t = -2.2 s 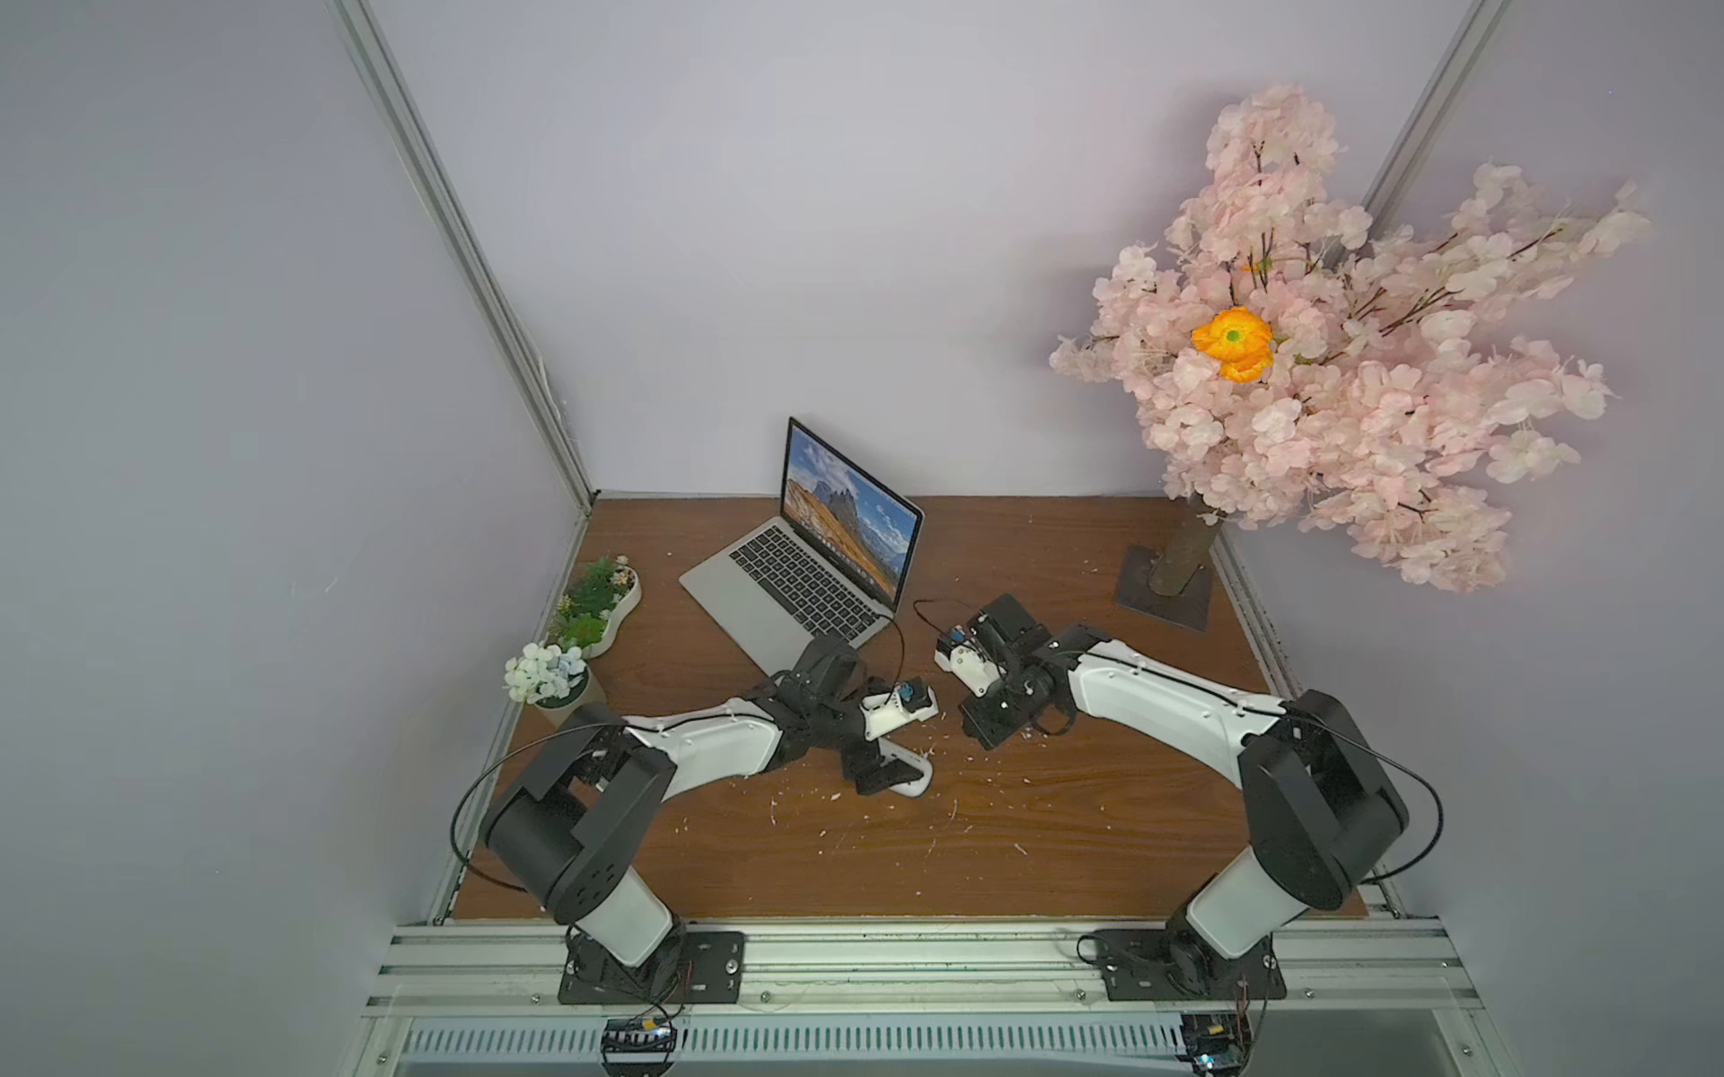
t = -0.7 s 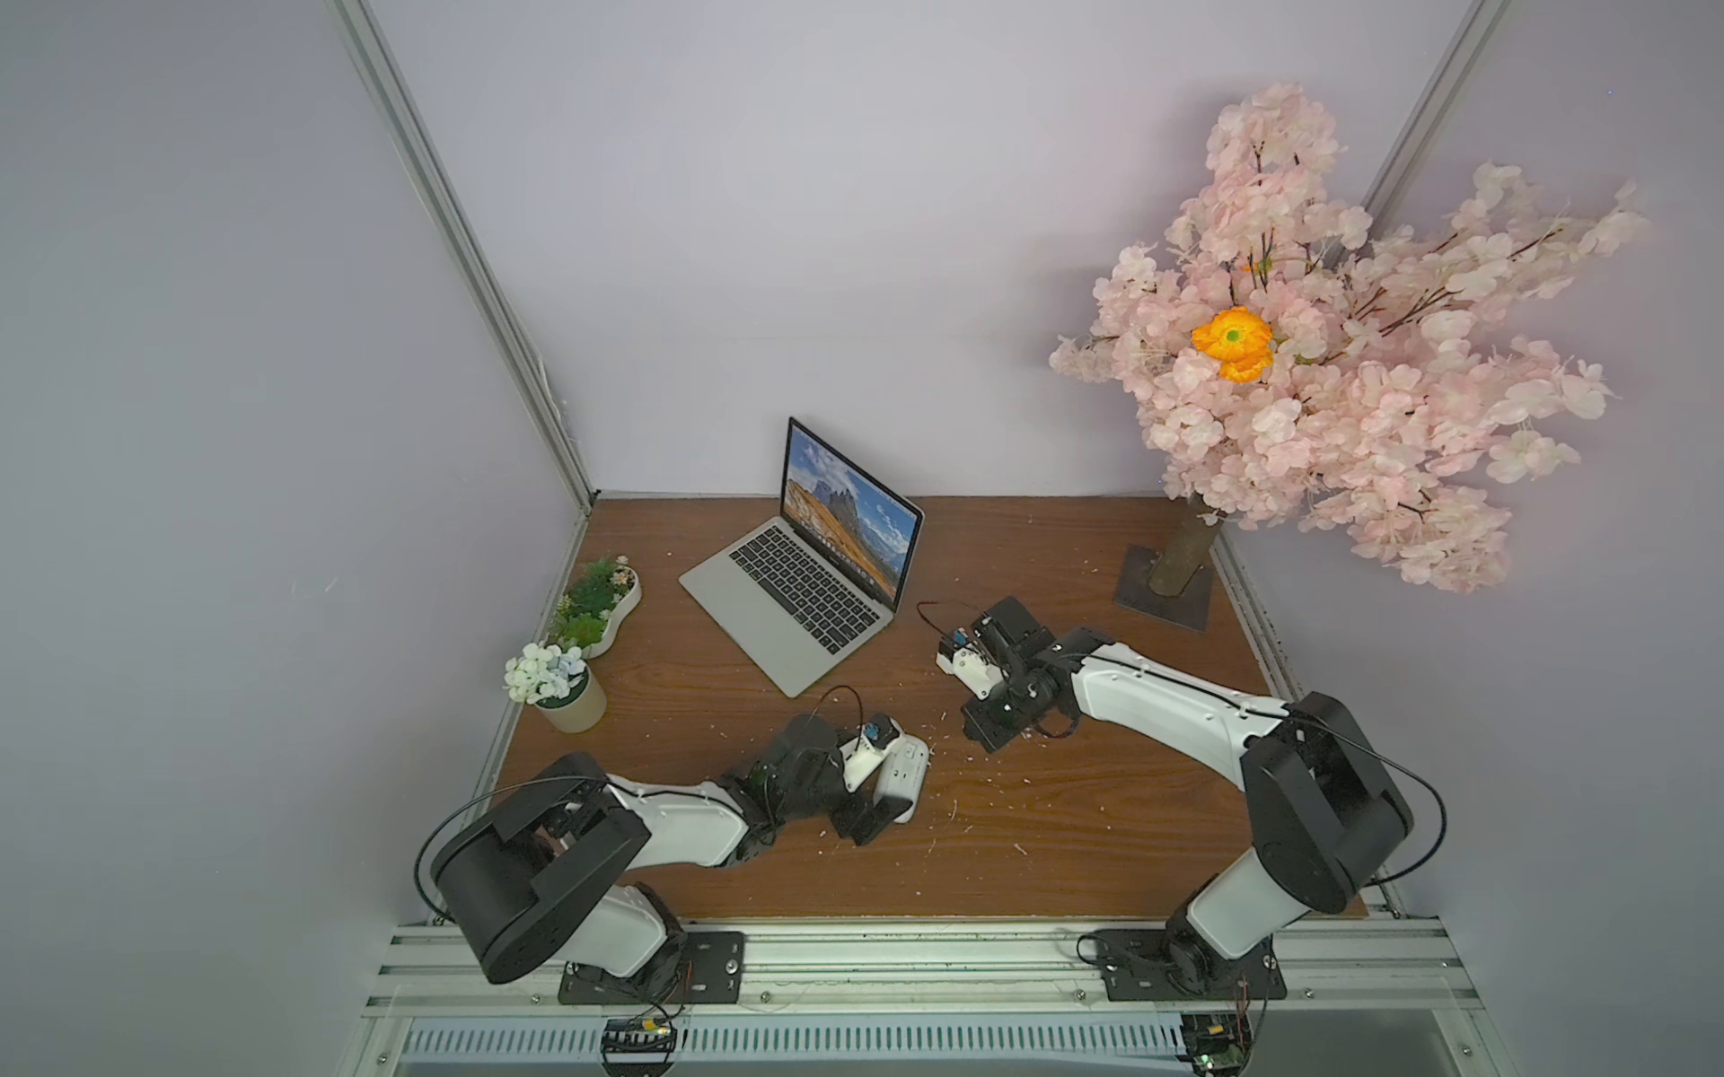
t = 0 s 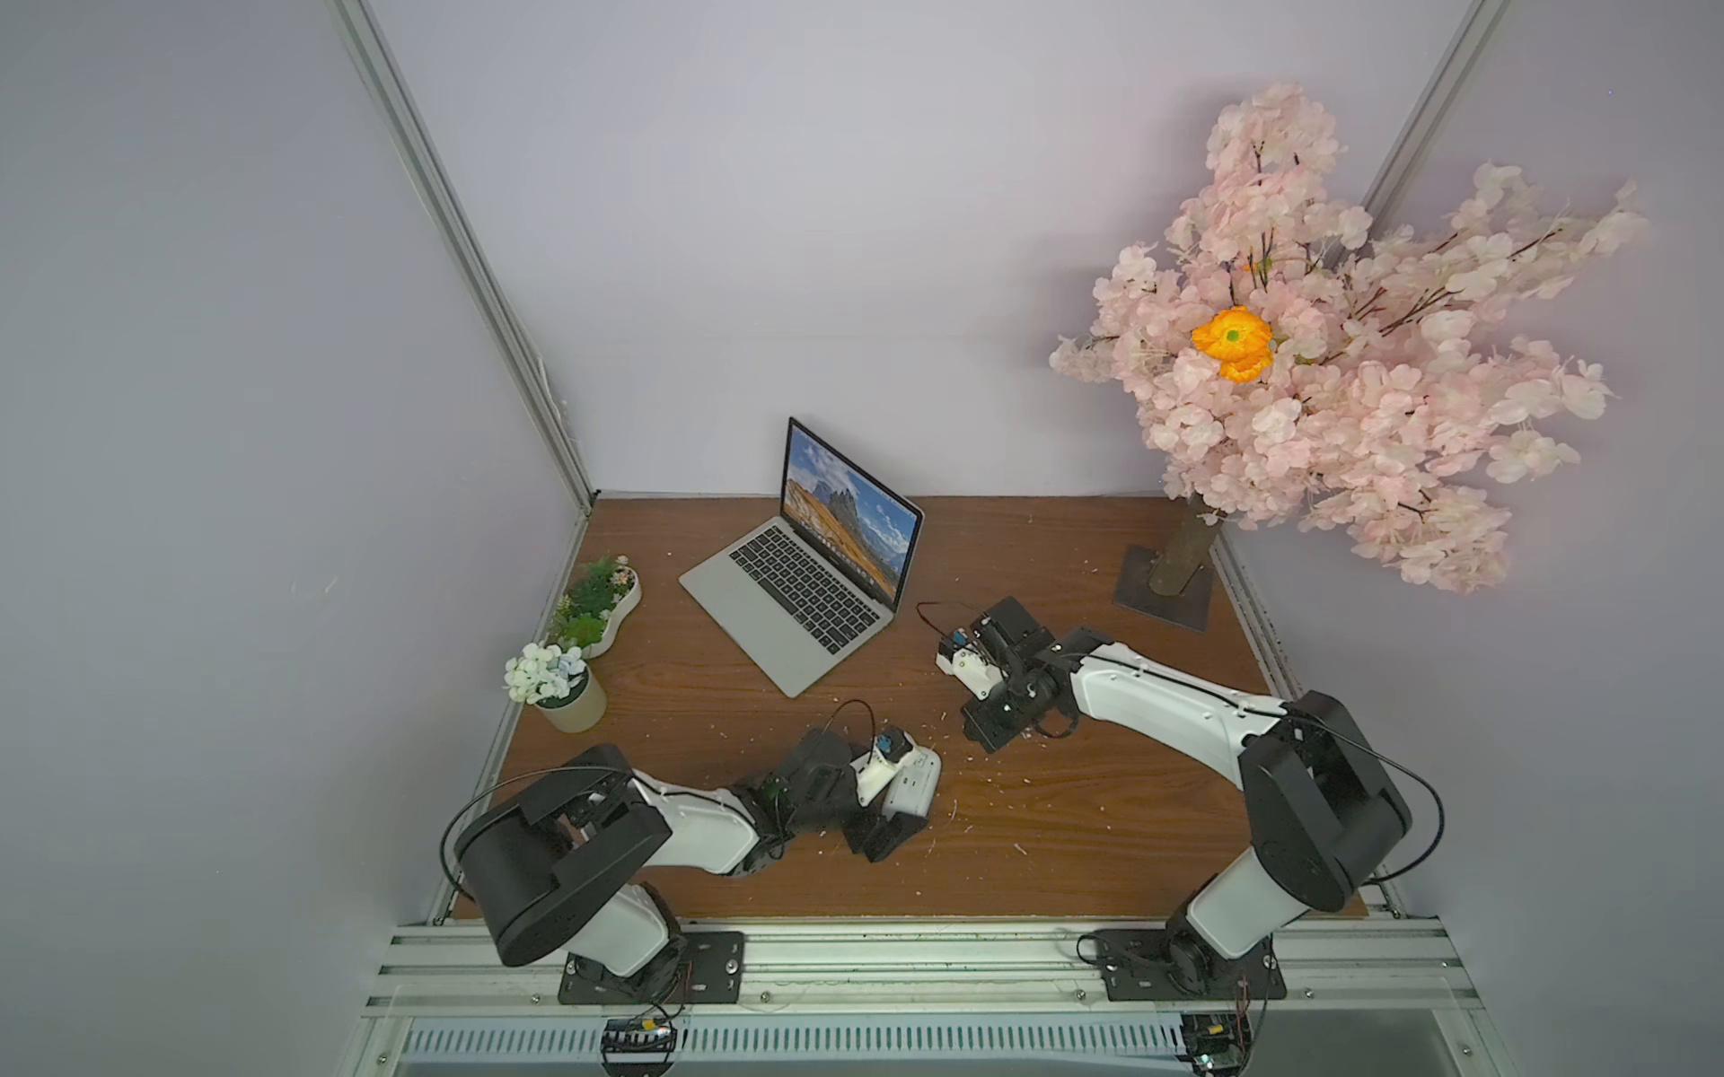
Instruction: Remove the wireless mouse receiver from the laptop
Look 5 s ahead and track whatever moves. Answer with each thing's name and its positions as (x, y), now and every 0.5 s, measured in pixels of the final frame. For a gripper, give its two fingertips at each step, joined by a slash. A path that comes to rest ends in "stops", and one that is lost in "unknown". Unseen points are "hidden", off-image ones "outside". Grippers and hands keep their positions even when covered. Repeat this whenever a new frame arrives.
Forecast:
small USB receiver: hidden hidden hidden (966, 747) (947, 778) (945, 794) (944, 797) stops
robot's right gripper: (969, 733)/(972, 731) (970, 734)/(972, 732) (973, 734)/(976, 732) (967, 741)/(968, 738) (951, 779)/(951, 775) (949, 800)/(948, 796) (946, 798)/(946, 793) (944, 799)/(943, 795) (942, 800)/(942, 796) (937, 804)/(936, 800) (934, 812)/(934, 808)

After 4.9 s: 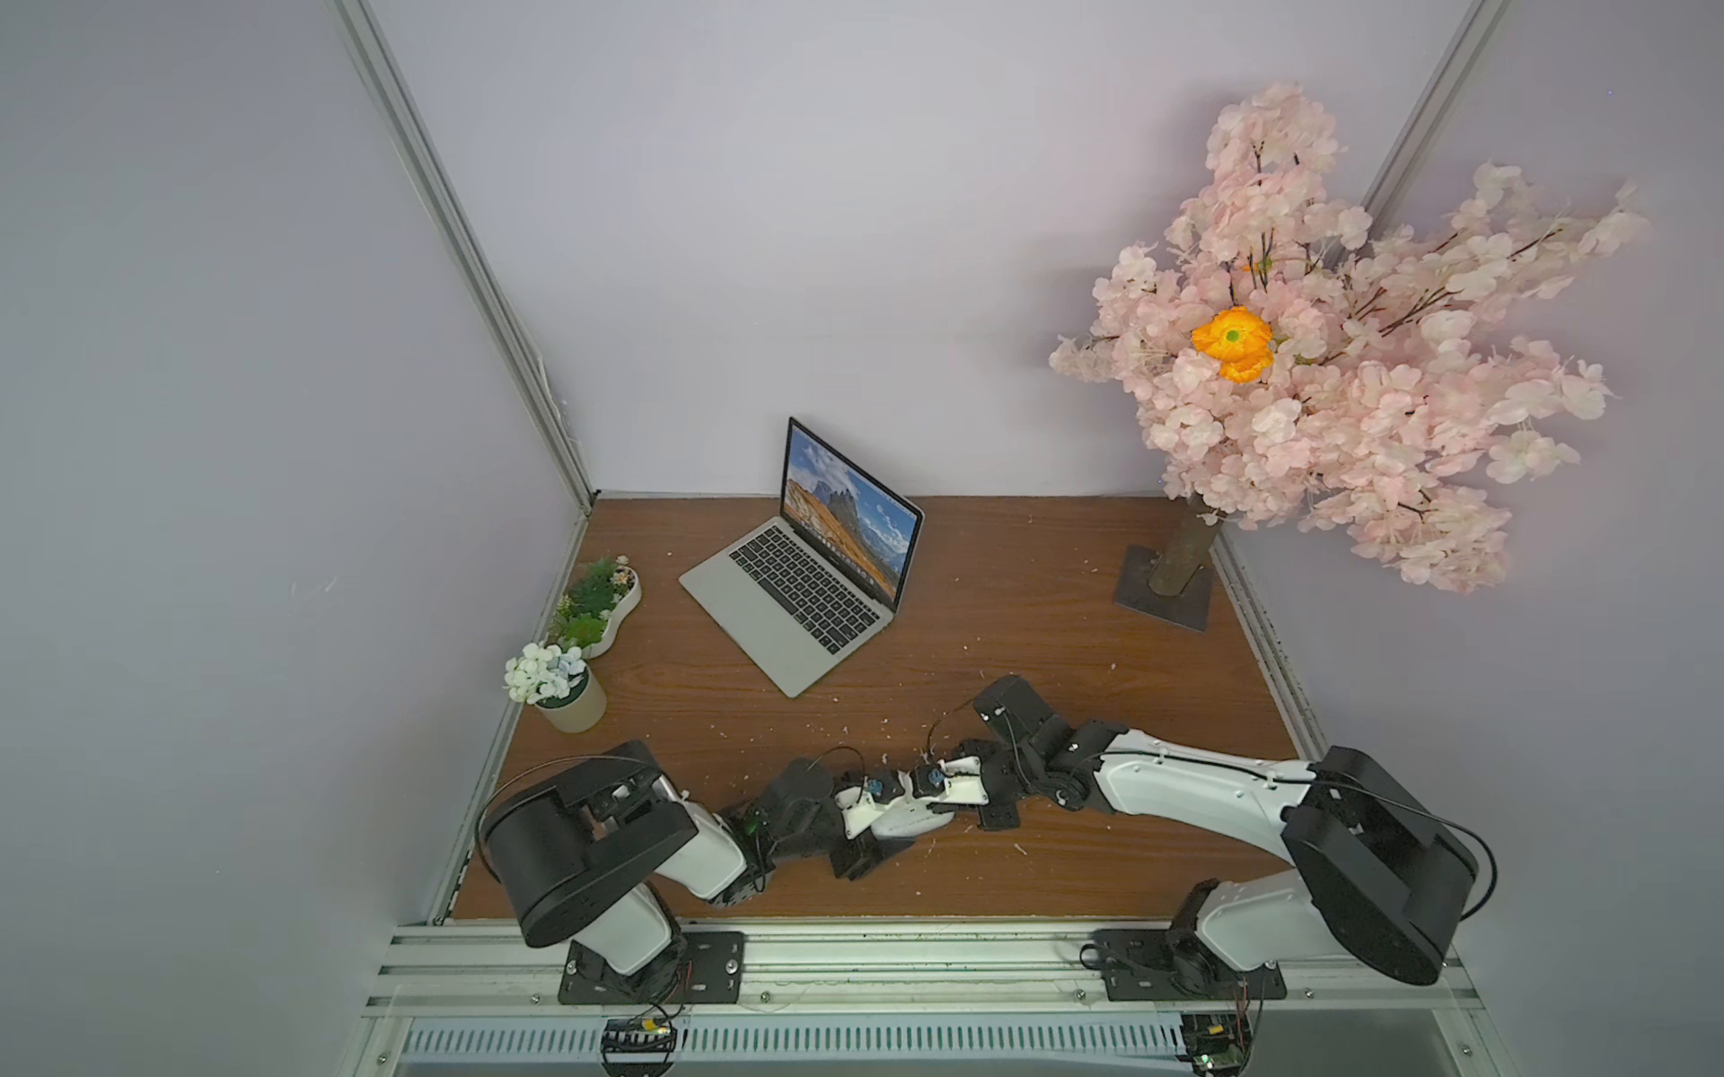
robot's right gripper: (935, 810)/(934, 806) (934, 812)/(934, 808) (936, 809)/(936, 806) (943, 805)/(942, 801) (943, 805)/(943, 801) (945, 810)/(943, 800) (945, 816)/(942, 796) (938, 762)/(945, 730) (947, 806)/(967, 788) stops

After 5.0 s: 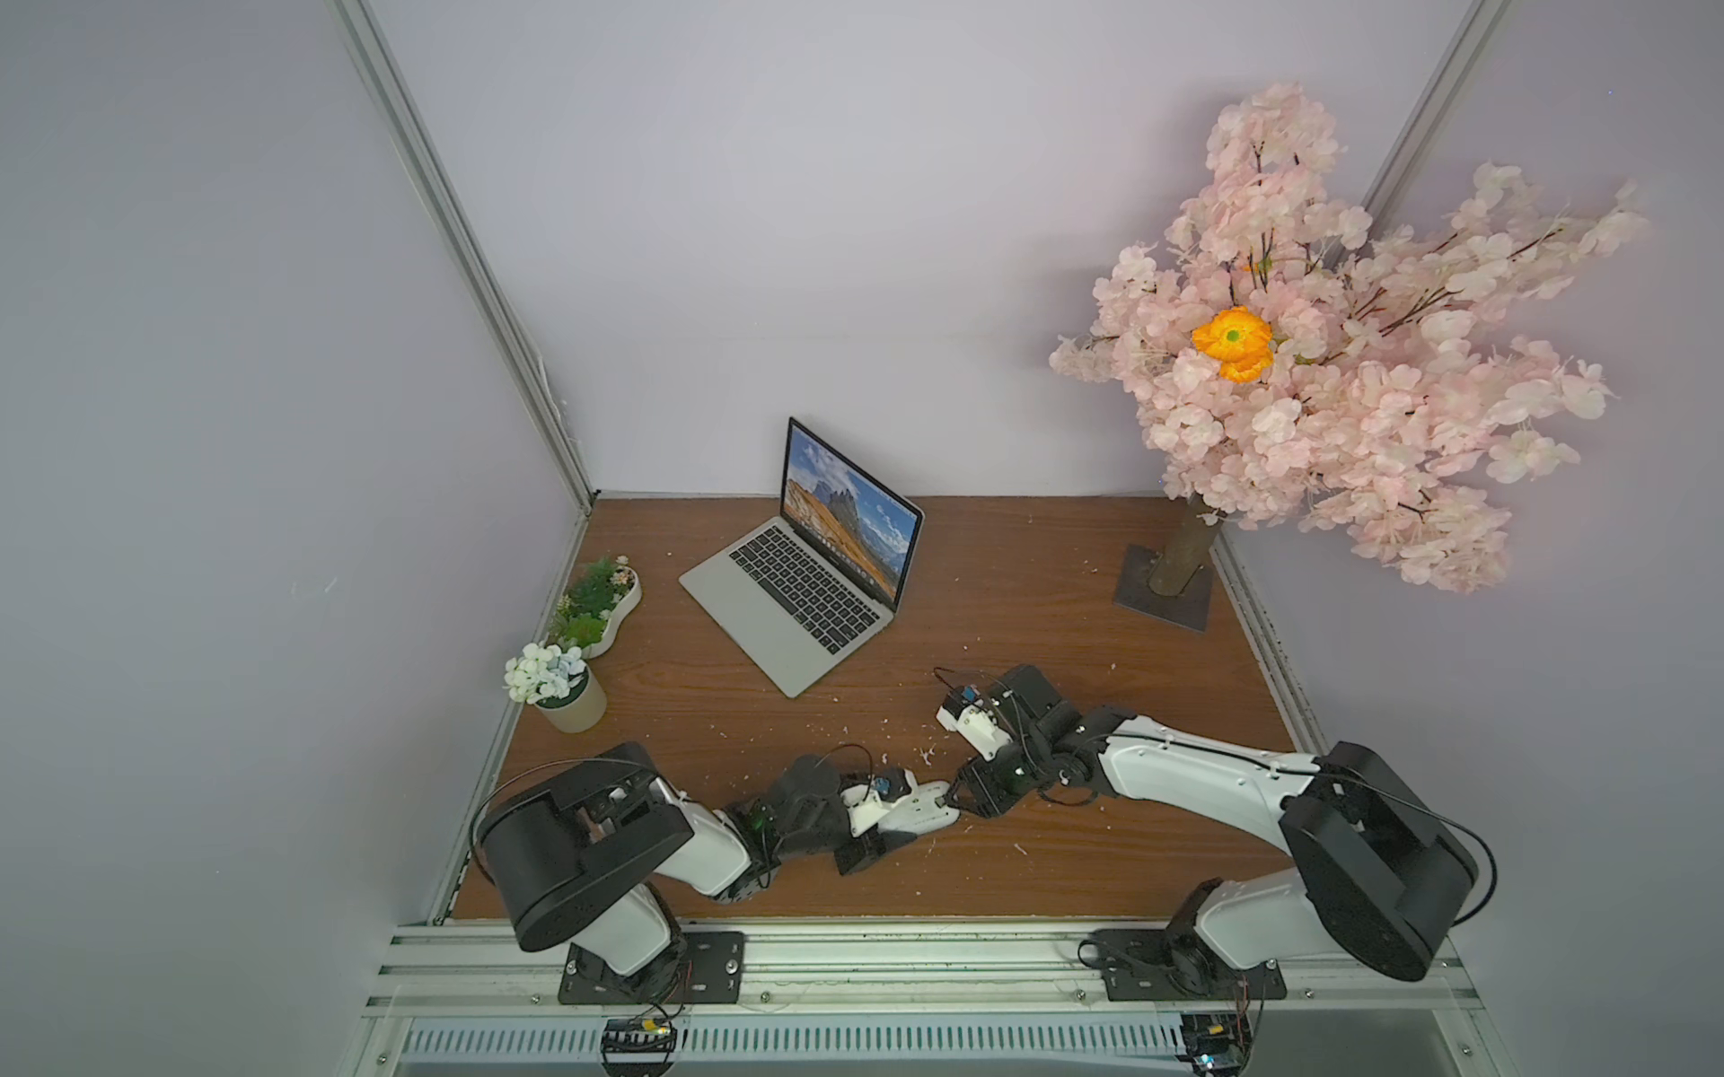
robot's right gripper: (948, 802)/(965, 790) (940, 809)/(955, 797) (935, 813)/(955, 798) (939, 789)/(956, 778) (947, 801)/(961, 793) (947, 798)/(961, 792) (946, 795)/(958, 790) (947, 794)/(956, 791) (941, 785)/(956, 781) (941, 759)/(957, 756) (938, 744)/(956, 737)

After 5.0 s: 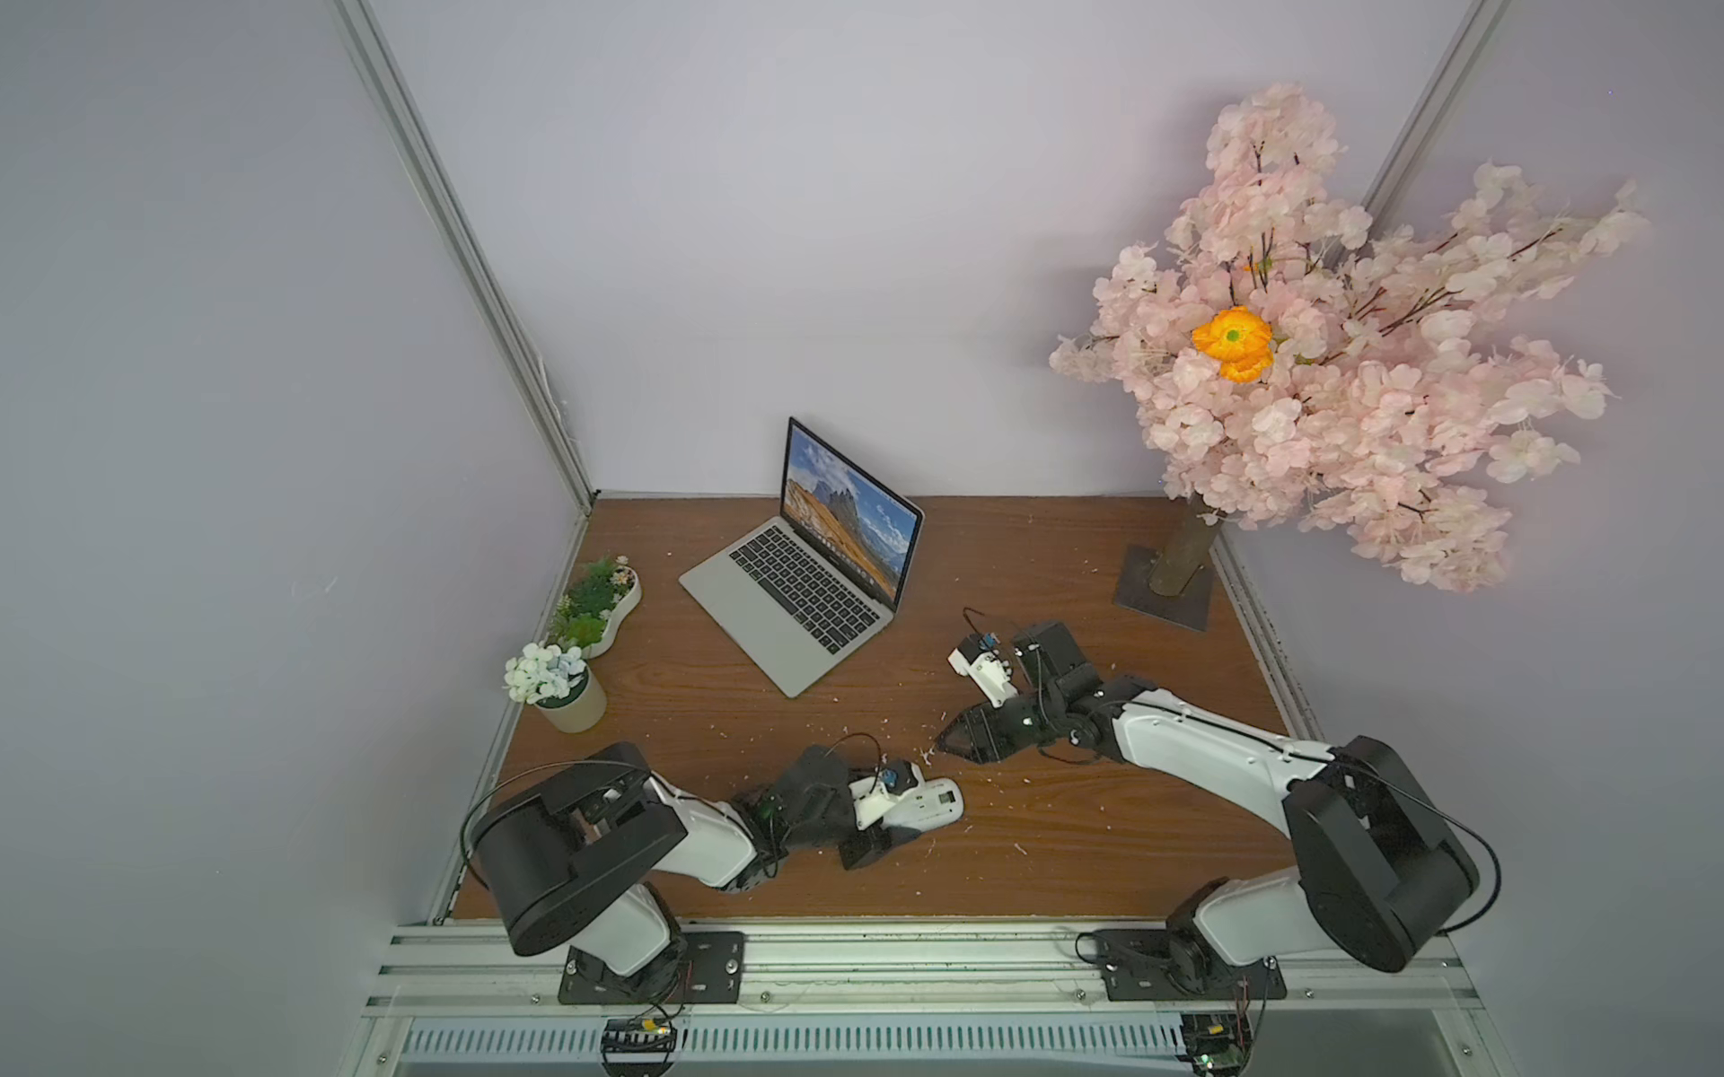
silver wireless mouse: (921, 805) (921, 785) (924, 790) (928, 800) (931, 799) (931, 787) (936, 751) (942, 714) (948, 692) (956, 692) (963, 692)
robot's left gripper: (904, 793)/(917, 831) (909, 765)/(921, 801) (907, 772)/(916, 808) (917, 785)/(920, 821) (920, 787)/(920, 821) (918, 789)/(918, 819) (915, 760)/(919, 820) (828, 670)/(874, 705) (752, 664)/(811, 664) stops
robot's right gripper: (938, 743)/(956, 736) (957, 734)/(969, 694) (971, 813)/(963, 759) (962, 824)/(949, 774) (951, 817)/(942, 781) (945, 808)/(941, 789) (941, 807)/(939, 791) (946, 776)/(949, 763) (967, 689)/(972, 690) (967, 691)/(971, 696) (968, 689)/(981, 705)

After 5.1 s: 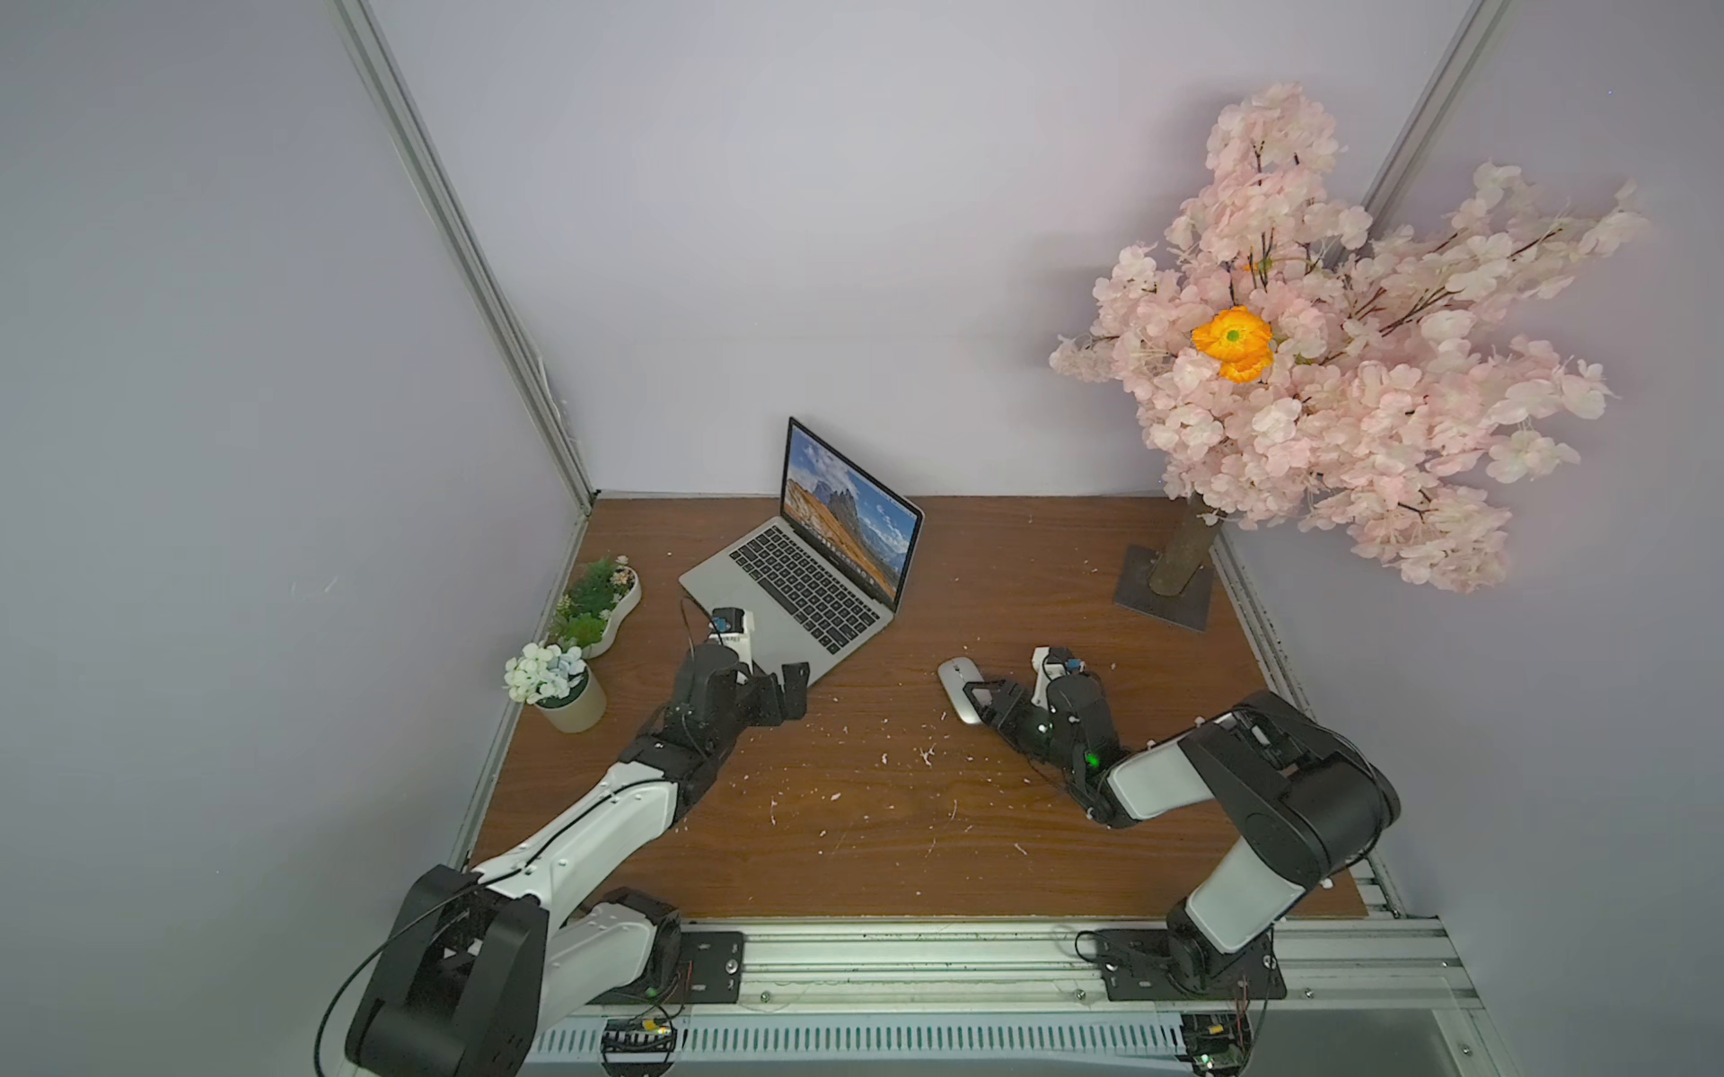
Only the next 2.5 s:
robot's left gripper: (746, 668)/(806, 667) (706, 658)/(772, 657) (678, 654)/(744, 654) (663, 632)/(728, 631) stops
robot's right gripper: (968, 687)/(984, 704) (1018, 653)/(1057, 671) (1105, 656)/(1150, 673) (1131, 653)/(1187, 665) (1106, 638)/(1165, 642) (1099, 617)/(1167, 618)

